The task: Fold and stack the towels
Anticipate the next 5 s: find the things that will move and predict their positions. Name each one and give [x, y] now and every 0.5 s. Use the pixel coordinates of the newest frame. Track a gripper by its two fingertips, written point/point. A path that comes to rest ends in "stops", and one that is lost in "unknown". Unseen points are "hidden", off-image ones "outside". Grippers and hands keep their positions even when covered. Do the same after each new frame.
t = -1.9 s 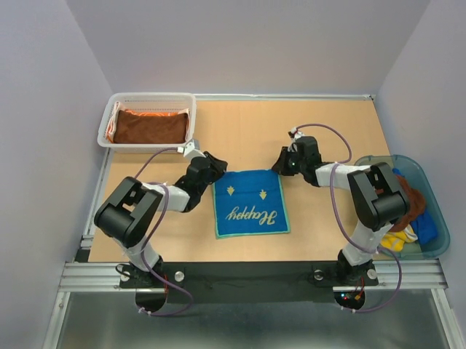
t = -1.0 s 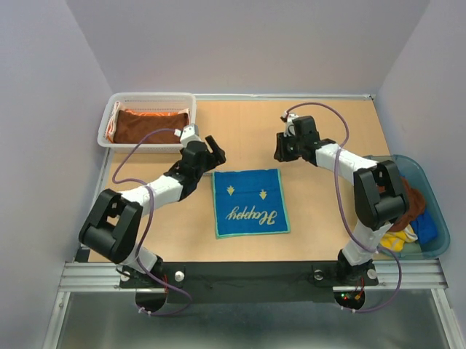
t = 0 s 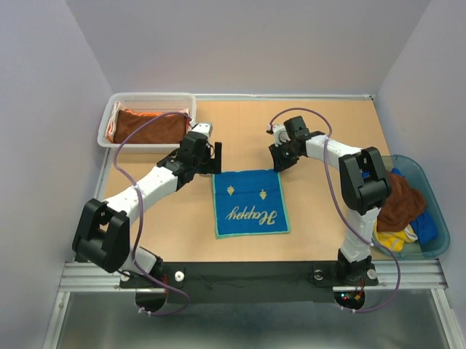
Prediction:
robot's left gripper: [198, 162]/[219, 165] [204, 161]/[222, 166] [211, 166]/[221, 169] [214, 170]/[222, 172] [216, 171]/[220, 172] [219, 171]/[219, 171] [220, 161]/[220, 161] [219, 171]/[219, 171] [217, 176]/[217, 176] [216, 167]/[216, 167] [215, 167]/[215, 167]
robot's right gripper: [273, 171]/[277, 169] [275, 169]/[275, 169] [276, 169]/[276, 169] [276, 169]/[276, 169] [276, 169]/[276, 169] [277, 169]/[277, 169] [283, 164]/[283, 164] [285, 170]/[285, 170] [284, 171]/[284, 171] [281, 163]/[281, 163] [278, 157]/[278, 157]

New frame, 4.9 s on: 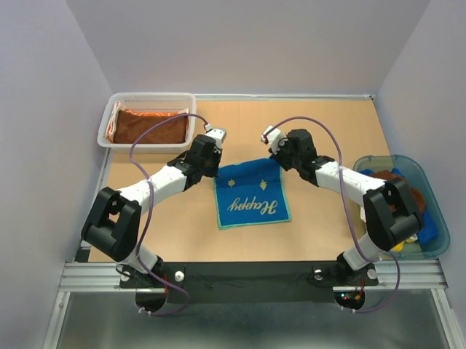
blue and teal towel: [251, 194] [251, 195] [251, 196] [251, 199] [251, 203] [251, 204] [252, 204] [251, 204] [251, 204] [251, 201] [250, 199]
robot's left gripper: [215, 167]/[215, 167] [214, 166]/[214, 166] [213, 171]/[213, 171] [212, 178]/[212, 178] [213, 189]/[213, 189] [214, 195]/[214, 195] [216, 195]/[216, 195] [218, 207]/[218, 207] [218, 209]/[218, 209] [218, 198]/[218, 198] [217, 191]/[217, 191]
robot's right gripper: [278, 156]/[278, 156] [279, 158]/[279, 158] [280, 160]/[280, 160] [279, 166]/[279, 166] [281, 176]/[281, 176] [282, 181]/[282, 181] [282, 179]/[282, 179] [281, 180]/[281, 180] [282, 186]/[282, 186] [283, 193]/[283, 193] [284, 190]/[284, 190]

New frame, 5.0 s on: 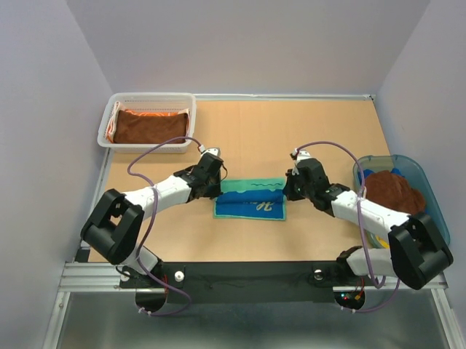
robot's left gripper: [217, 191]/[217, 191] [216, 192]/[216, 192] [216, 204]/[216, 204] [207, 196]/[221, 194] [219, 195]/[230, 194] [215, 214]/[223, 213] [213, 210]/[224, 208] [214, 215]/[222, 213] [218, 216]/[218, 216] [215, 216]/[215, 216] [214, 218]/[214, 218]
robot's right gripper: [284, 190]/[284, 190] [284, 189]/[284, 189] [283, 197]/[283, 197] [273, 194]/[279, 193] [272, 197]/[276, 196] [270, 214]/[275, 214] [274, 204]/[283, 203] [278, 199]/[286, 200] [278, 204]/[279, 204] [278, 202]/[278, 202] [282, 220]/[282, 220]

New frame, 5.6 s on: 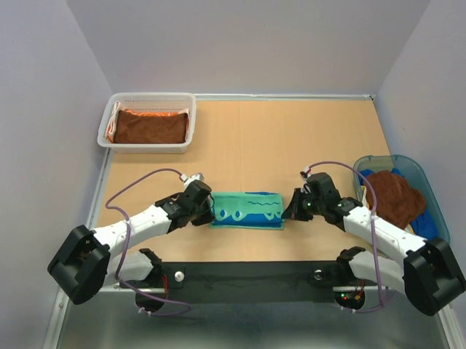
blue and teal towel: [246, 210] [246, 213] [246, 216] [245, 219] [244, 218] [243, 217] [244, 216] [246, 213] [259, 201] stops
robot's left gripper: [214, 218]/[214, 218] [213, 224]/[213, 224] [207, 220]/[217, 217] [222, 205]/[225, 205] [217, 209]/[219, 208] [217, 206]/[226, 202] [183, 184]/[197, 177] [177, 185]/[192, 180] [175, 182]/[191, 178] [169, 183]/[191, 176] [167, 183]/[189, 175]
robot's right gripper: [280, 217]/[280, 217] [283, 232]/[283, 232] [277, 207]/[284, 207] [270, 199]/[273, 200] [273, 206]/[276, 207] [279, 184]/[283, 185] [252, 210]/[258, 207] [264, 220]/[276, 216] [268, 197]/[281, 191] [230, 222]/[239, 212] [227, 223]/[231, 217]

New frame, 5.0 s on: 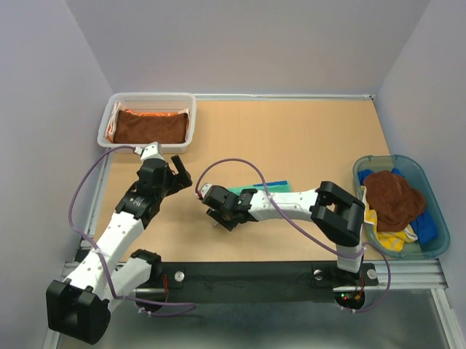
blue and teal towel: [256, 200] [255, 201] [255, 201] [251, 200] [231, 174] [211, 149] [188, 126] [168, 125] [159, 127] stops
robot's left gripper: [167, 183]/[189, 175] [178, 192]/[198, 184] [210, 208]/[226, 198] [228, 206]/[239, 197] [230, 203]/[230, 203] [203, 151]/[203, 151] [167, 113]/[167, 113] [145, 113]/[145, 113] [132, 127]/[144, 125] [116, 129]/[134, 125] [124, 137]/[149, 130]
robot's right gripper: [227, 223]/[230, 217] [231, 217]/[231, 217] [230, 213]/[230, 213] [227, 211]/[227, 211] [226, 213]/[227, 212] [230, 210]/[249, 195] [247, 216]/[267, 202] [249, 221]/[268, 207] [249, 222]/[269, 207] [267, 202]/[290, 193] [332, 155]/[358, 164]

